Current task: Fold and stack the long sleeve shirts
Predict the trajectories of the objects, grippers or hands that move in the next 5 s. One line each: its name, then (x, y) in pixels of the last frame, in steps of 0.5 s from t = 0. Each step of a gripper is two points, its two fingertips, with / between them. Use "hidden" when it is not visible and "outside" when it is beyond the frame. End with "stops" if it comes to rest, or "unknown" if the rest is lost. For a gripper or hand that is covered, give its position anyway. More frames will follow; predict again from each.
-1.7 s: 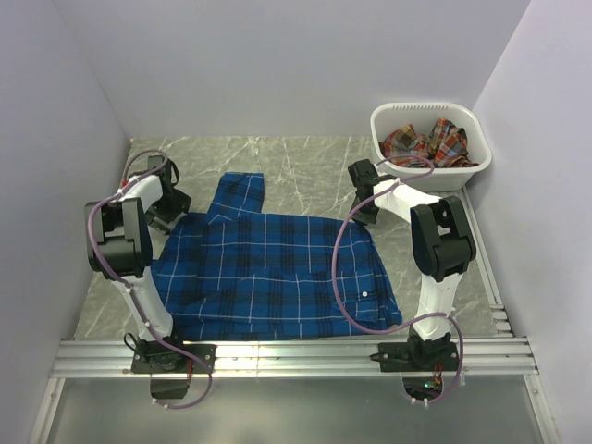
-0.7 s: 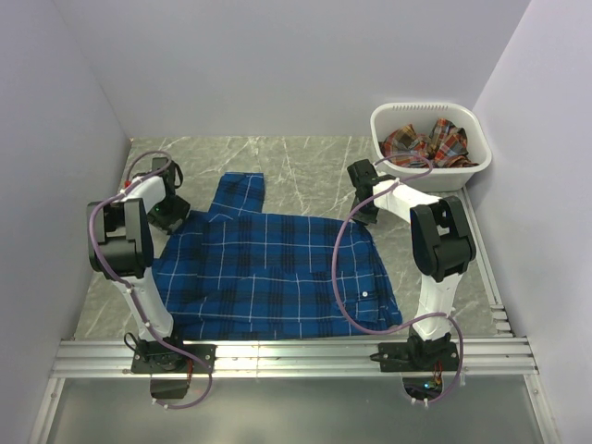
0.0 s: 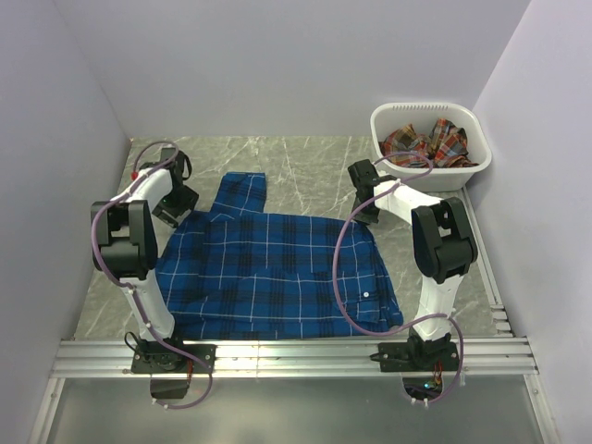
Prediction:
blue plaid long sleeve shirt: (272, 270) (272, 269) (272, 268) (272, 267) (270, 270) (266, 276) (263, 279) stops
robot's left gripper: (177, 227)/(191, 210) (183, 228)/(193, 217) (186, 221)/(187, 221) (181, 220)/(182, 219) (175, 222)/(176, 221) (174, 249)/(176, 247) (166, 274)/(178, 254) (161, 253)/(182, 228) (203, 231)/(231, 219) (187, 265)/(214, 250) (222, 235)/(252, 232)
robot's right gripper: (363, 223)/(363, 223) (363, 224)/(363, 224) (364, 224)/(364, 224) (366, 212)/(366, 212) (370, 220)/(370, 220) (370, 241)/(370, 241) (365, 252)/(375, 256) (371, 250)/(388, 258) (371, 243)/(388, 252) (360, 268)/(379, 271) (375, 251)/(390, 261)

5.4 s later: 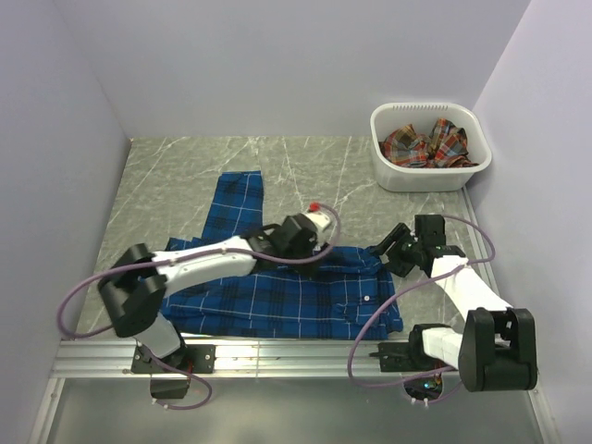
robot's left gripper: (291, 248)/(315, 266) (303, 260)/(314, 272) (308, 262)/(310, 264) (309, 251)/(311, 253) (310, 248)/(313, 249) (310, 248)/(313, 249) (306, 253)/(308, 255) (304, 257)/(306, 259) (303, 258)/(306, 260) (300, 271)/(306, 275) (302, 280)/(305, 283)
robot's right gripper: (372, 251)/(384, 265) (371, 254)/(382, 267) (369, 255)/(381, 269) (368, 245)/(384, 264) (341, 253)/(355, 272) (343, 241)/(353, 263) (358, 244)/(366, 264) (374, 239)/(377, 244) (376, 243)/(378, 244) (378, 263)/(390, 274) (374, 245)/(388, 256)

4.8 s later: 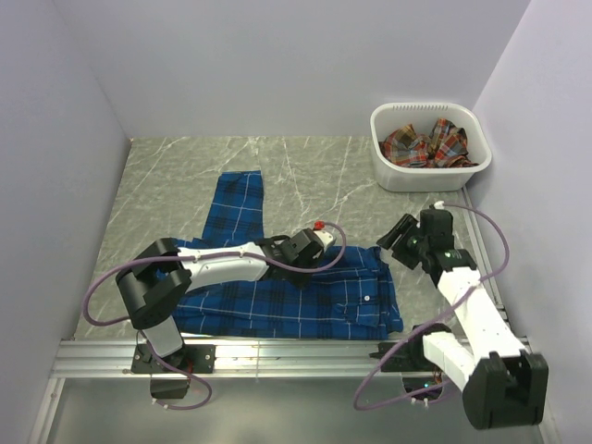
robot's left gripper: (302, 278)/(307, 282) (300, 283)/(303, 285) (294, 274)/(304, 282) (304, 265)/(319, 281) (311, 271)/(312, 272) (312, 279)/(312, 279) (312, 282)/(313, 282) (306, 255)/(327, 273) (220, 246)/(245, 238) (189, 263)/(204, 242) (171, 242)/(188, 218)
robot's right gripper: (379, 242)/(392, 253) (368, 249)/(378, 256) (372, 254)/(373, 255) (372, 253)/(373, 254) (373, 255)/(373, 255) (380, 254)/(380, 254) (389, 253)/(392, 255) (370, 236)/(381, 244) (356, 276)/(366, 282) (359, 273)/(370, 280) (366, 256)/(379, 262)

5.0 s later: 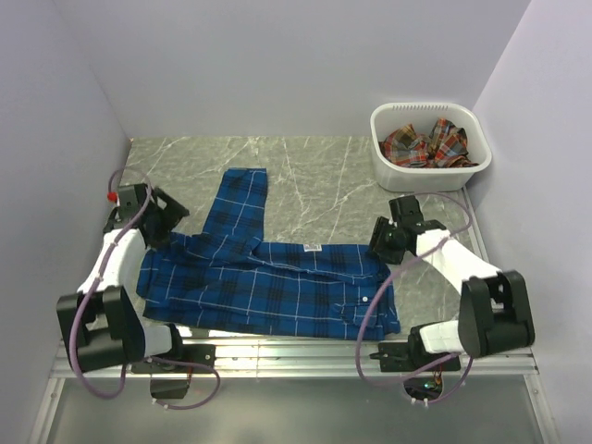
robot's left gripper: (169, 237)/(188, 214) (202, 190)/(227, 181) (214, 186)/(236, 180) (239, 180)/(239, 180) (246, 150)/(246, 150) (230, 204)/(230, 204) (215, 255)/(215, 255) (172, 251)/(173, 251) (180, 253)/(182, 253) (236, 248)/(238, 249) (271, 253)/(276, 255)
robot's right gripper: (366, 254)/(380, 260) (358, 234)/(381, 238) (355, 236)/(378, 239) (356, 236)/(378, 239) (358, 234)/(379, 237) (351, 235)/(369, 236) (334, 259)/(349, 261) (340, 279)/(347, 280) (338, 261)/(349, 263) (327, 245)/(345, 246) (323, 242)/(340, 241)

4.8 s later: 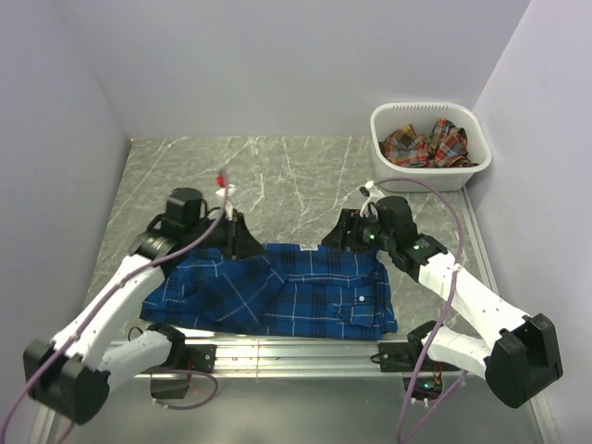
blue plaid long sleeve shirt: (268, 289) (268, 289) (267, 286) (272, 276) (275, 271) (278, 267) stops
robot's left gripper: (264, 250)/(267, 251) (220, 224)/(249, 221) (181, 263)/(202, 243) (172, 255)/(186, 231) (174, 243)/(185, 228) (179, 245)/(184, 238) (171, 247)/(183, 232) (168, 226)/(191, 207) (185, 239)/(209, 223) (187, 245)/(211, 230) (186, 245)/(210, 230)
robot's right gripper: (323, 241)/(339, 241) (307, 258)/(321, 256) (309, 257)/(322, 257) (327, 234)/(340, 238) (320, 228)/(334, 230) (321, 239)/(334, 241) (328, 236)/(340, 239) (289, 235)/(301, 235) (287, 250)/(287, 250) (275, 246)/(275, 246) (323, 246)/(323, 246)

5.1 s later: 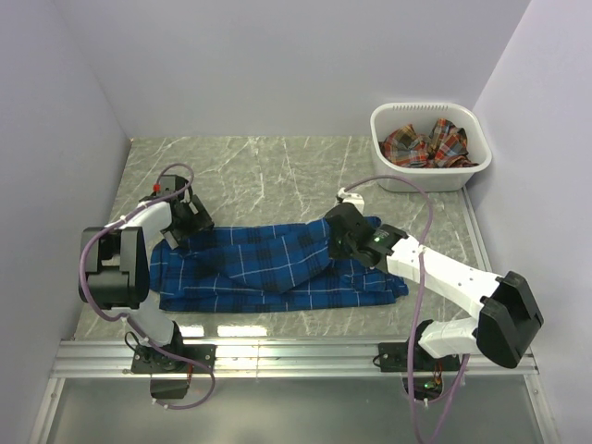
robot's right gripper: (332, 248)/(332, 248) (328, 249)/(342, 250) (349, 241)/(361, 247) (338, 240)/(346, 243) (285, 258)/(297, 255) (330, 233)/(350, 239) (320, 238)/(334, 244) (324, 239)/(325, 240) (334, 238)/(334, 238) (361, 237)/(361, 237) (375, 240)/(375, 240)

